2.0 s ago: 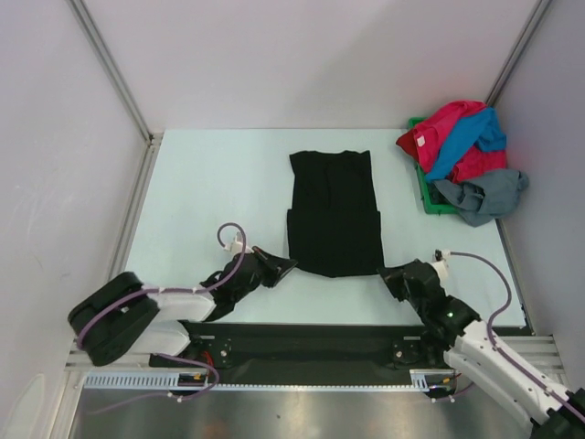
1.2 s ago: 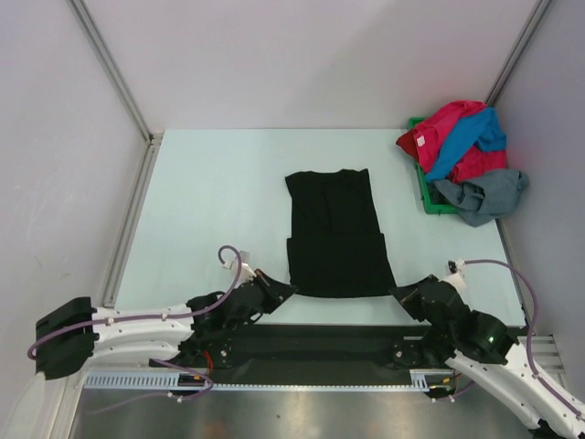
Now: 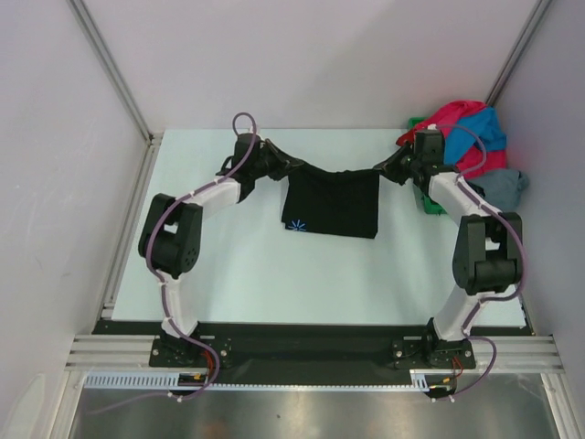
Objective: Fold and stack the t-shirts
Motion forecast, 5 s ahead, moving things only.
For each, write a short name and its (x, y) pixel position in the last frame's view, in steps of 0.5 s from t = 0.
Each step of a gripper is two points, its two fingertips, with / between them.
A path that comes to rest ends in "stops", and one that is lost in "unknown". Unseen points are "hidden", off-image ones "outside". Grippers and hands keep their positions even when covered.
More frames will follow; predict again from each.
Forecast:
black t-shirt with blue star: (332, 201) (330, 196) (330, 193) (330, 193) (330, 193) (330, 193) (330, 193) (330, 193) (329, 192) stops
robot's left gripper: (301, 162)/(301, 162) (298, 157)/(298, 157) (285, 147)/(289, 142) (302, 146)/(313, 142) (290, 154)/(303, 152) (296, 159)/(305, 156) (299, 160)/(302, 159) (302, 159)/(302, 159) (296, 157)/(296, 157) (289, 152)/(289, 152) (283, 155)/(288, 153)
robot's right gripper: (376, 168)/(376, 168) (374, 164)/(374, 164) (383, 154)/(389, 159) (369, 155)/(383, 163) (367, 168)/(381, 175) (366, 168)/(380, 175) (368, 168)/(376, 173) (371, 170)/(372, 170) (371, 167)/(371, 167) (369, 158)/(369, 158) (367, 161)/(369, 162)

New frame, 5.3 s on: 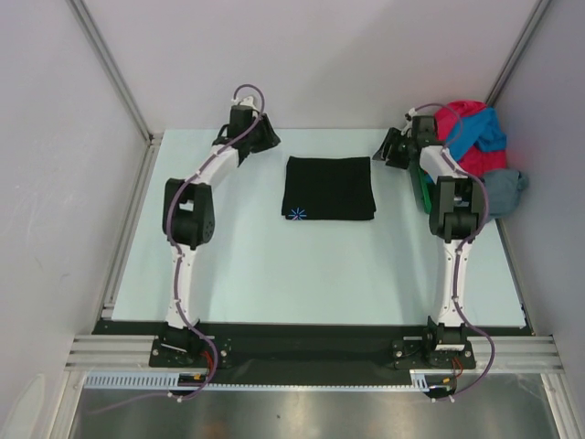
black t-shirt with blue star: (329, 188) (329, 188) (329, 189) (328, 189) (328, 189) (328, 189) (328, 189) (328, 189) (328, 189) (324, 190) (307, 194)
robot's left gripper: (270, 144)/(280, 141) (298, 158)/(303, 154) (282, 166)/(289, 161) (309, 195)/(315, 192) (295, 200)/(301, 197) (308, 208)/(314, 206) (275, 192)/(290, 187) (277, 158)/(294, 156) (287, 166)/(298, 161) (297, 171)/(297, 170) (269, 186)/(269, 186)
robot's right gripper: (374, 158)/(385, 163) (351, 152)/(356, 156) (370, 170)/(374, 175) (348, 198)/(352, 202) (366, 201)/(369, 205) (326, 212)/(329, 216) (353, 215)/(358, 221) (356, 227)/(366, 231) (359, 230)/(367, 232) stops

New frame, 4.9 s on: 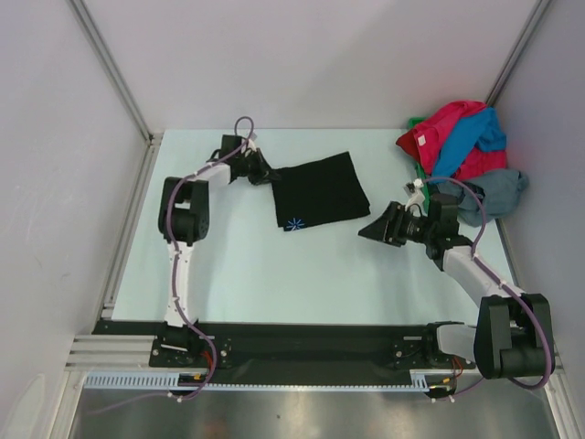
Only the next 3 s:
black t-shirt with blue star: (319, 192) (262, 185) (218, 167) (200, 157) (195, 150) stops
robot's left gripper: (280, 179)/(280, 179) (214, 174)/(214, 174) (195, 148)/(195, 148) (171, 133)/(171, 133) (156, 120)/(169, 118) (143, 127)/(166, 117) (233, 213)/(251, 200)
robot's right gripper: (359, 232)/(367, 235) (358, 235)/(365, 237) (356, 238)/(363, 242) (355, 237)/(362, 242) (353, 237)/(359, 242) (348, 238)/(355, 243) (359, 242)/(370, 250)

